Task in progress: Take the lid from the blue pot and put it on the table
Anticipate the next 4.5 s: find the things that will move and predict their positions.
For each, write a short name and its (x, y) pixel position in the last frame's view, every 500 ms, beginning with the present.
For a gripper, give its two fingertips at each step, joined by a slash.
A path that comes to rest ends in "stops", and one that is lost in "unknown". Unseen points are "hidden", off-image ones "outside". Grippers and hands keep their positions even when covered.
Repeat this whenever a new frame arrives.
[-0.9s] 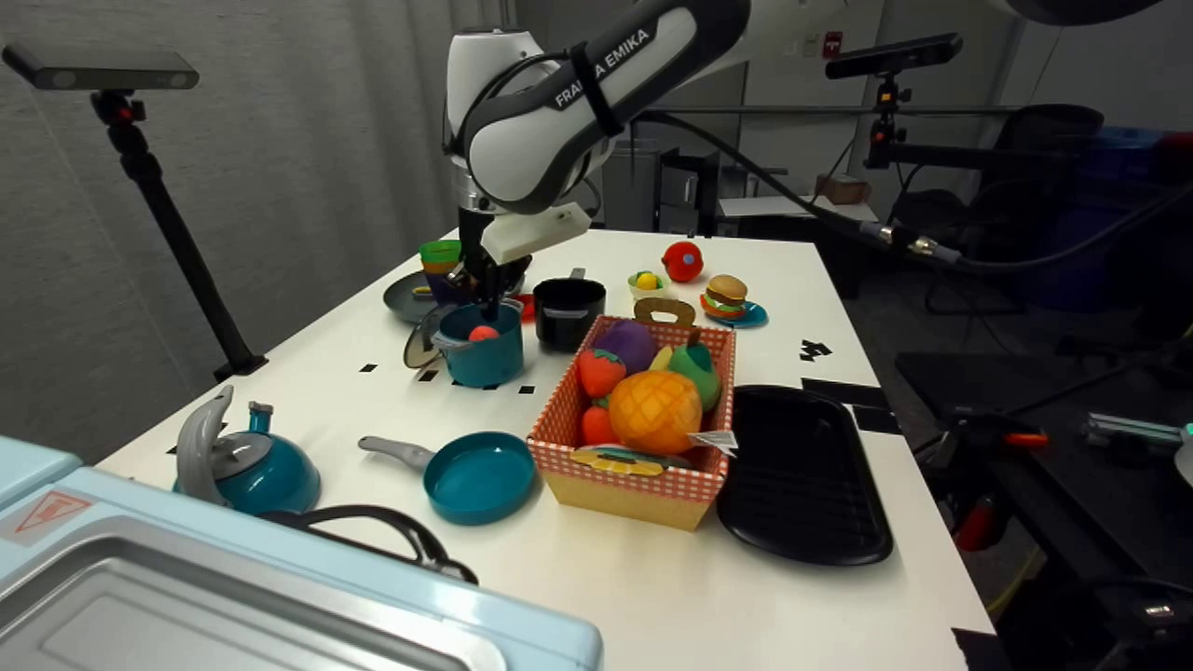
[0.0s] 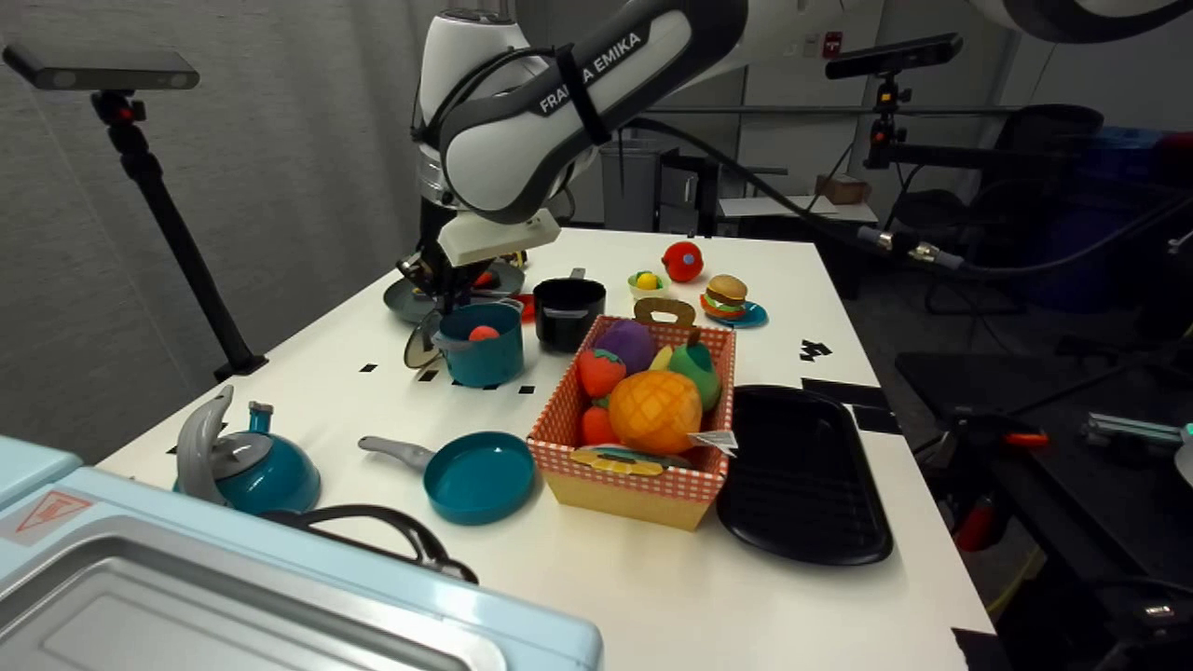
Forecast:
round glass pot lid: (432, 337) (424, 328) (416, 331) (412, 356) stops
gripper: (444, 311)/(444, 311) (437, 305)/(436, 305) (431, 287)/(431, 287) (409, 266)/(409, 266) (433, 237)/(432, 237) (492, 226)/(492, 226) (544, 228)/(543, 228) (572, 232)/(572, 232) (588, 233)/(587, 233) unknown

